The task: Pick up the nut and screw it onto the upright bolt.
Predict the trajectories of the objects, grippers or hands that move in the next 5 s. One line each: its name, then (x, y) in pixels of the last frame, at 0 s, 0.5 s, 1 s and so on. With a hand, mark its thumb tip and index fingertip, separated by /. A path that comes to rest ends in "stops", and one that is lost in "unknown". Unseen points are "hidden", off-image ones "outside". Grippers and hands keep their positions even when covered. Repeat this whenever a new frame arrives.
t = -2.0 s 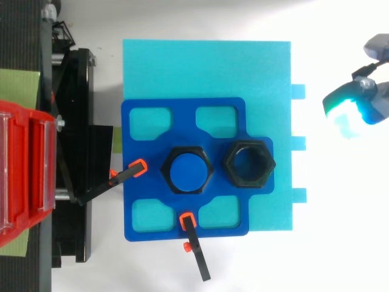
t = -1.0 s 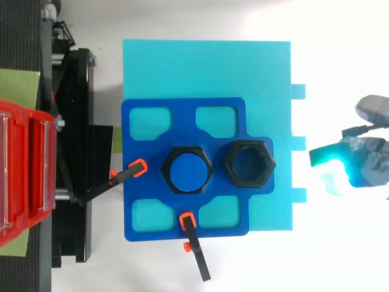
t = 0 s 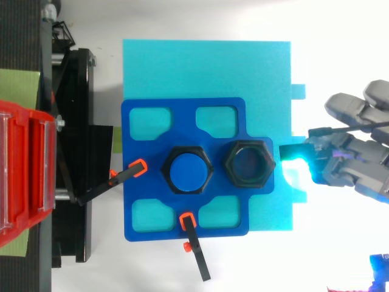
black hex nut: (249, 164) (249, 164) (249, 164) (249, 164) (249, 164) (249, 164) (249, 164) (249, 164) (250, 164) (255, 165) (260, 165)
five-fingered robot hand: (334, 277)/(291, 176) (308, 245)/(274, 158) (284, 215)/(259, 138) (275, 203)/(254, 124) (273, 202)/(253, 118) (267, 202)/(248, 121) (260, 203)/(241, 125) (254, 203)/(236, 126) (249, 204)/(231, 127) (254, 203)/(239, 130) (260, 202)/(247, 133)

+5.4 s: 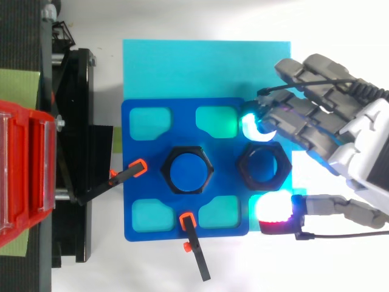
black hex nut: (264, 166) (277, 163) (221, 183) (192, 173) (195, 172) (195, 174) (194, 175) (193, 175) (191, 174) (191, 177) (191, 171)
five-fingered robot hand: (264, 201)/(253, 135) (281, 209)/(263, 121) (234, 229)/(199, 141) (206, 212)/(170, 136) (210, 208)/(173, 138) (210, 208)/(172, 139) (210, 208)/(171, 141) (209, 208)/(169, 141) (207, 208)/(168, 141) (207, 210)/(167, 144) (208, 204)/(168, 138)

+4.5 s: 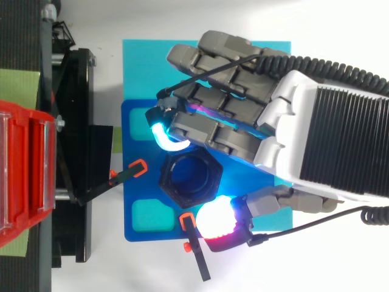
five-fingered robot hand: (207, 210)/(167, 144) (208, 204)/(168, 138) (209, 204)/(171, 137) (210, 205)/(171, 139) (210, 206)/(171, 141) (211, 207)/(170, 143) (210, 208)/(168, 143) (210, 205)/(168, 140) (211, 200)/(171, 135) (211, 200)/(171, 136) (210, 204)/(169, 141)

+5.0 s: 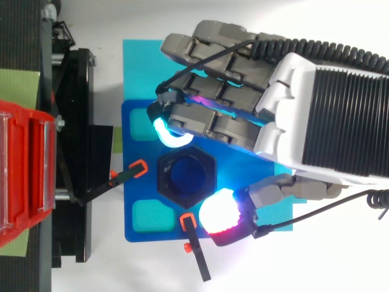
five-fingered robot hand: (210, 204)/(169, 141) (212, 203)/(173, 141) (214, 199)/(175, 137) (214, 201)/(173, 137) (211, 209)/(163, 137) (211, 224)/(148, 144) (213, 291)/(123, 204) (206, 262)/(134, 188) (205, 243)/(142, 174) (207, 224)/(154, 157) (210, 206)/(168, 146)

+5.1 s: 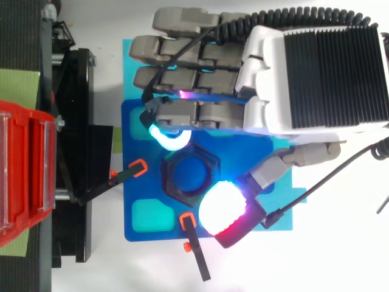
five-fingered robot hand: (210, 202)/(171, 144) (213, 184)/(197, 132) (215, 178)/(181, 122) (211, 192)/(148, 127) (207, 206)/(146, 145) (205, 213)/(154, 158) (210, 196)/(170, 147) (212, 187)/(174, 134) (212, 195)/(149, 125) (213, 224)/(150, 156) (215, 224)/(162, 160)

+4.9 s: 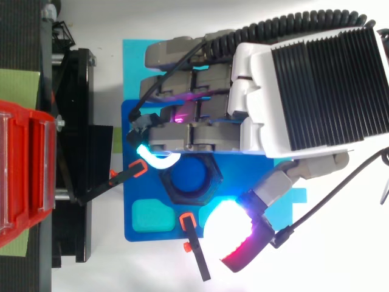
five-fingered robot hand: (215, 228)/(158, 162) (217, 209)/(177, 150) (219, 197)/(188, 139) (211, 208)/(157, 142) (206, 236)/(140, 169) (207, 241)/(144, 178) (212, 217)/(163, 159) (218, 186)/(190, 136) (213, 192)/(142, 133) (216, 226)/(143, 166) (218, 224)/(151, 164)

